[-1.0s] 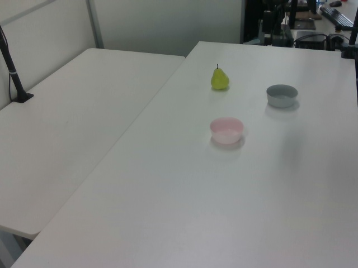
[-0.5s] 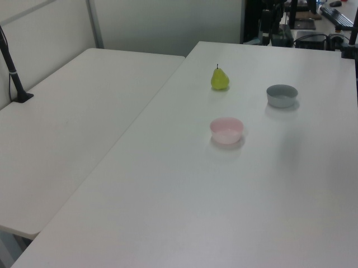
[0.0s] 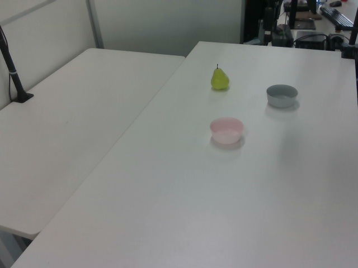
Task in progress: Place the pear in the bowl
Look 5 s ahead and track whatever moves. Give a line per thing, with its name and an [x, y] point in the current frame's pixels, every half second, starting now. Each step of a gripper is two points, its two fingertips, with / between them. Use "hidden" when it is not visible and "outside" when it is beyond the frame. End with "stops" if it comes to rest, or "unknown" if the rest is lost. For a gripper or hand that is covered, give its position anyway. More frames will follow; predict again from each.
green pear: [220, 80] [220, 80] [220, 80] [220, 80] [220, 80] [218, 77] [217, 73] [220, 83] [224, 105] [225, 117] [227, 122]
gripper: [272, 32]/[267, 42] [260, 37]/[255, 49] [240, 49]/[233, 60] [229, 61]/[221, 72] [225, 70]/[218, 81] [219, 71]/[214, 77] [216, 60]/[211, 65] [223, 75]/[221, 81] [227, 96]/[225, 102] [221, 105]/[220, 111] [225, 112]/[224, 119]

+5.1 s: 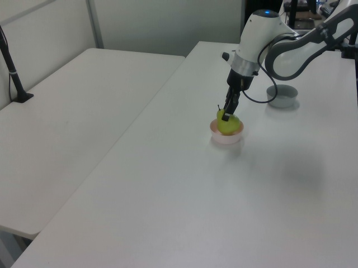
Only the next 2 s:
gripper: [225, 113]/[224, 120] [224, 105]/[223, 117] [234, 75]/[230, 88] [262, 49]/[255, 62] [266, 37]/[258, 47]

